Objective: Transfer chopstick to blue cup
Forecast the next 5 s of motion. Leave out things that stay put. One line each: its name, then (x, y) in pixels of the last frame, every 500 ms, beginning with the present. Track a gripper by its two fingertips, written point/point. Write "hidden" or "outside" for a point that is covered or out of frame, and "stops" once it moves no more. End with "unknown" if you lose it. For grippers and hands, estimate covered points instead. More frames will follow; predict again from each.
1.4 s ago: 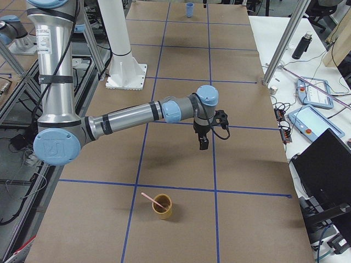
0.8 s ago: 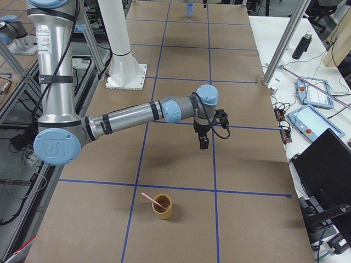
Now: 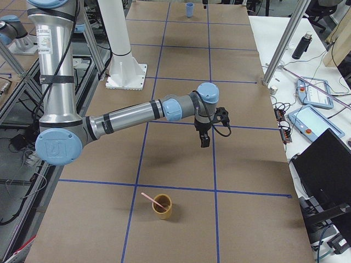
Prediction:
blue cup: (189, 10) (189, 10) (189, 10) (189, 10) (189, 10) (189, 10) (189, 10) (189, 10) (190, 11) (194, 21) (199, 31)
robot's left gripper: (205, 5)/(203, 9) (205, 5)/(203, 10) (203, 6)/(202, 10) (199, 4)/(196, 8) outside/(193, 3) outside/(190, 4) (191, 1)/(188, 5) (190, 3)/(189, 5) (190, 5)/(190, 5) (196, 1)/(196, 1) (204, 5)/(204, 5)
robot's right gripper: (198, 131)/(203, 147) (199, 131)/(203, 146) (199, 130)/(204, 145) (201, 131)/(206, 147) (202, 130)/(206, 145) (203, 128)/(208, 143) (204, 127)/(208, 143) stops

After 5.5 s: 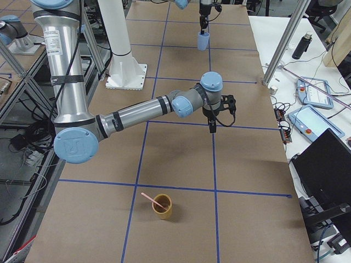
blue cup: (203, 41) (201, 54) (198, 66) (197, 73) stops
pink chopstick: (155, 202) (155, 202) (155, 202) (155, 202) (155, 202) (155, 202) (154, 202) (154, 202) (153, 202) (158, 200) (163, 189)
yellow-brown cup: (162, 206) (162, 206) (162, 206) (162, 206) (162, 206) (162, 206) (162, 206) (163, 206) (163, 207) (168, 208) (172, 207)
robot's left gripper: (201, 33)/(201, 33) (199, 55)/(199, 55) (196, 64)/(196, 65) (194, 65)/(195, 66) (191, 53)/(193, 58) (192, 45)/(194, 50) stops
robot's right gripper: (210, 117)/(212, 132) (210, 117)/(212, 132) (209, 117)/(212, 132) (209, 118)/(212, 133) (209, 123)/(210, 139) (193, 150)/(193, 169) (163, 177)/(160, 197) (149, 188)/(146, 207) (146, 198)/(146, 201) (151, 197)/(150, 199) (153, 181)/(153, 183)

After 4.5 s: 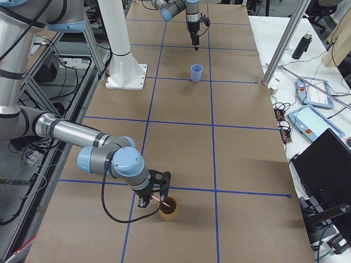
pink chopstick: (158, 200) (163, 188) (168, 177) (185, 161) (198, 137) (206, 109) (214, 81) (211, 70) (204, 64) (197, 57) (196, 60)
yellow-brown cup: (168, 208) (172, 207) (175, 205) stops
robot's left gripper: (193, 46)/(195, 50) (193, 46)/(195, 51) (192, 46)/(195, 51) (194, 45)/(196, 49) (196, 37)/(198, 42) (201, 25)/(202, 30) (204, 17)/(204, 22) stops
robot's right gripper: (151, 196)/(151, 198) (153, 180)/(153, 182) (155, 169)/(154, 171) (171, 152)/(171, 154) (196, 127)/(196, 129) (213, 89)/(212, 91) (209, 69)/(209, 71) (202, 51)/(202, 52) (195, 45)/(195, 46) (193, 48)/(193, 49) (193, 50)/(192, 51)

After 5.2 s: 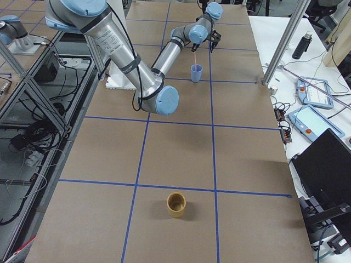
pink chopstick: (195, 61) (193, 63) (191, 66) stops
robot's left gripper: (204, 15)/(204, 21) (204, 15)/(204, 20) (205, 13)/(205, 19) (206, 11)/(205, 16) (204, 4)/(202, 9) (201, 1)/(199, 6) stops
robot's right gripper: (193, 51)/(193, 52) (196, 46)/(192, 54) (206, 47)/(201, 59) (219, 63)/(215, 77) (220, 100)/(220, 115) (213, 132)/(215, 148) (204, 148)/(206, 166) (195, 158)/(197, 177) stops

